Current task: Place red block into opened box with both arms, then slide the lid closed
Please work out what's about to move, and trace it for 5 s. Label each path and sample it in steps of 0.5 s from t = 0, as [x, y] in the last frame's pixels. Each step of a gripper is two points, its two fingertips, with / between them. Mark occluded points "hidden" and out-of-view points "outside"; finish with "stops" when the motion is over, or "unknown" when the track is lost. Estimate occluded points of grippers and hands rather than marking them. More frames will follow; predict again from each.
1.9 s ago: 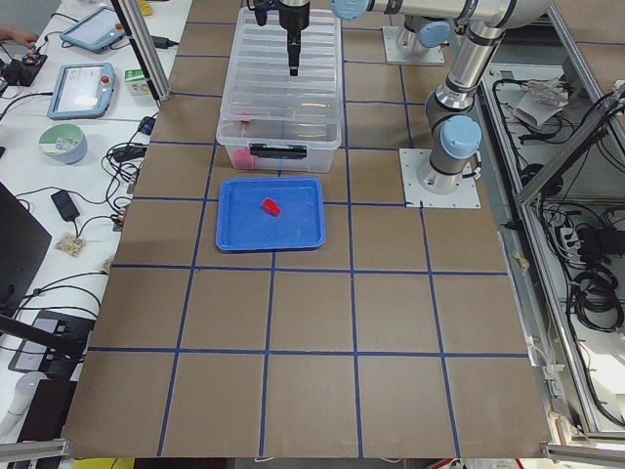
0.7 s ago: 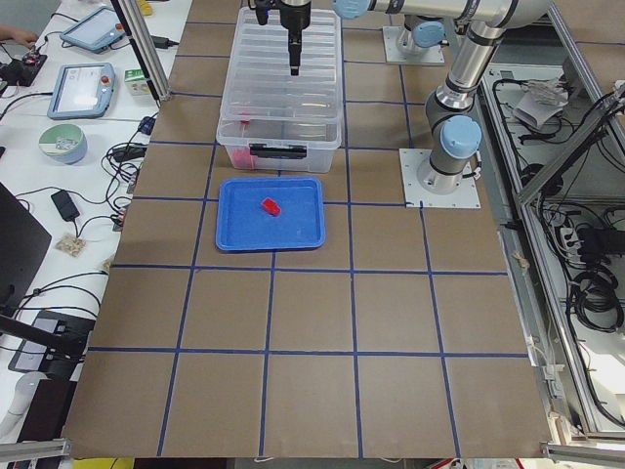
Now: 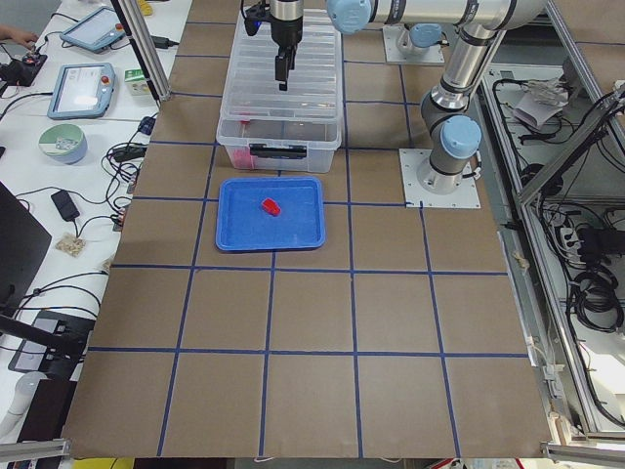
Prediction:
red block: [270, 207] [270, 207] [270, 207] [270, 207] [270, 207] [270, 207] [270, 207] [261, 180] [256, 149] [261, 110] [274, 114]
clear ribbed plastic lid: [283, 64] [284, 60] [284, 57] [284, 53] [285, 44] [286, 36] stops
robot's left gripper: [284, 90]/[291, 71] [272, 147]/[283, 124] [267, 194]/[279, 171] [263, 213]/[275, 191] [265, 217]/[275, 197] [269, 217]/[277, 200] [271, 214]/[277, 204] [260, 203]/[265, 195] [255, 153]/[259, 145] [264, 117]/[266, 108] [279, 119]/[279, 111]
robot's right gripper: [288, 12]/outside [289, 18]/[291, 4] [290, 16]/[291, 1] [291, 12]/outside [291, 4]/outside outside outside outside outside outside outside

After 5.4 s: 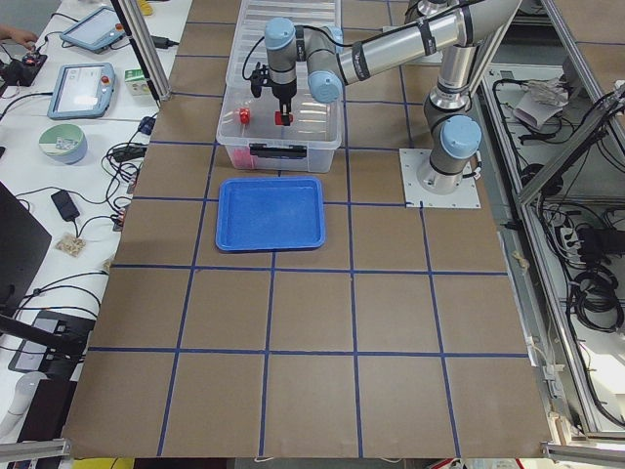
robot's left gripper: [287, 126]/[287, 118] [292, 137]/[292, 130] [296, 147]/[296, 140] [291, 148]/[291, 135] [281, 122]/[282, 102] [285, 93]/[286, 73] [290, 86]/[292, 65] stops

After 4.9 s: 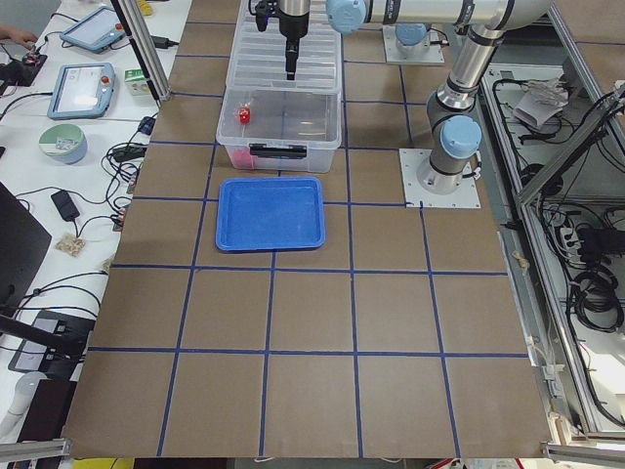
clear ribbed plastic lid: [286, 39] [285, 51] [284, 63] [284, 69] [283, 74] stops
robot's right gripper: outside [297, 5]/outside [295, 15]/[295, 2] [294, 23]/[294, 10] [288, 16]/[288, 2] outside outside stops

